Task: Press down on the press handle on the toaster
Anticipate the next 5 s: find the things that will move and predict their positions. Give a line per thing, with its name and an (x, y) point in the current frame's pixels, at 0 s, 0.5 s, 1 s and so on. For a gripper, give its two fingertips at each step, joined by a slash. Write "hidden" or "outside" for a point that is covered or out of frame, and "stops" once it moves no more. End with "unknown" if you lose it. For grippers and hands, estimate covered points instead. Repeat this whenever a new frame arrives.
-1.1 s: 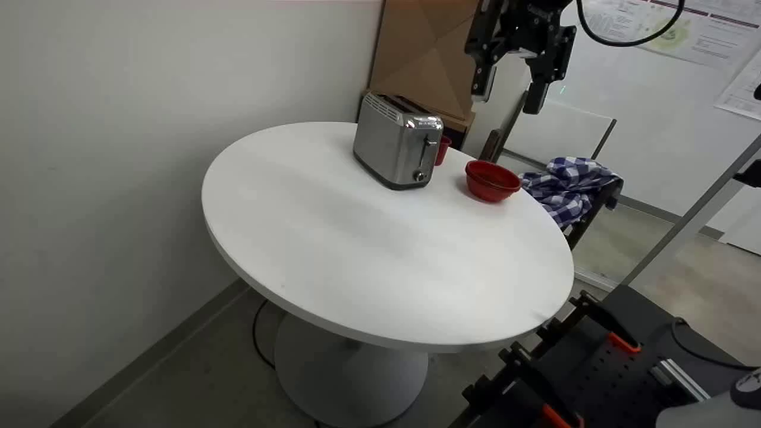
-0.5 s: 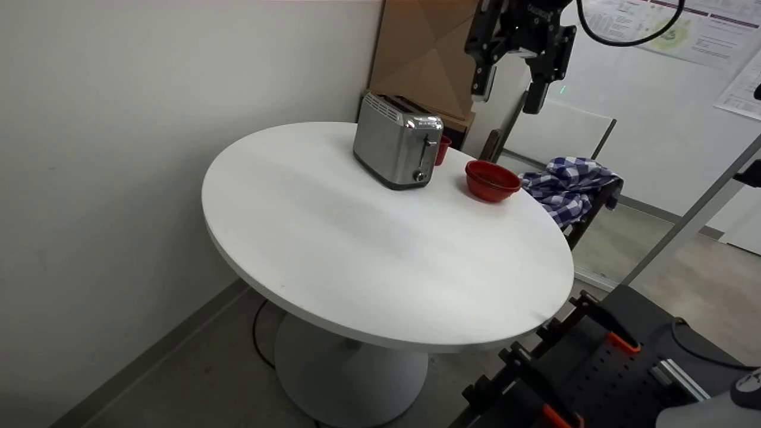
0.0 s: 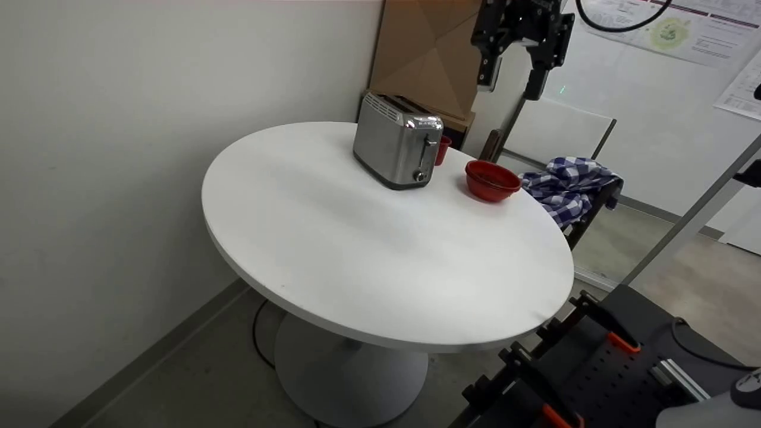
toaster press handle: (430, 143) (430, 143) (430, 143) (430, 143) (430, 143) (430, 143) (430, 143) (430, 143) (428, 150) (425, 159) (422, 166)
gripper: (528, 100)/(486, 92) (521, 64)/(491, 67) (477, 58)/(447, 61) (465, 66)/(442, 69) (443, 95)/(436, 95) (426, 112)/(425, 112) (429, 125)/(429, 125) (430, 136)/(430, 136) (431, 147)/(430, 147) (429, 155)/(428, 155) (425, 164)/(425, 164)

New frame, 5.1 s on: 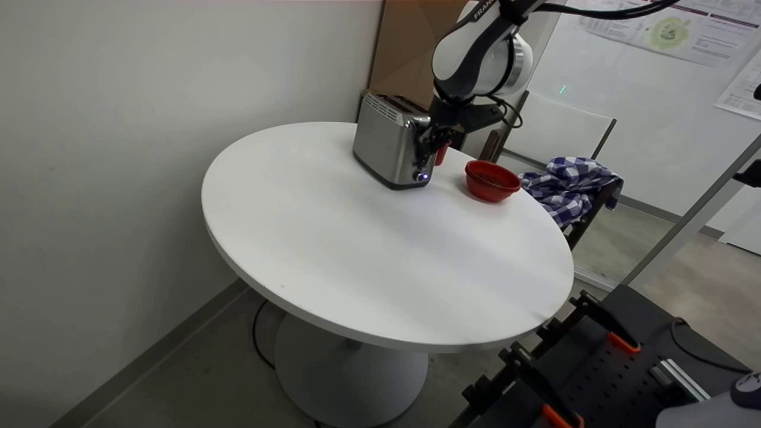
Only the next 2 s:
gripper: (425, 164)/(425, 164) (429, 165)/(423, 167) (455, 150)/(437, 149) (483, 119)/(463, 117) (495, 97)/(474, 100)

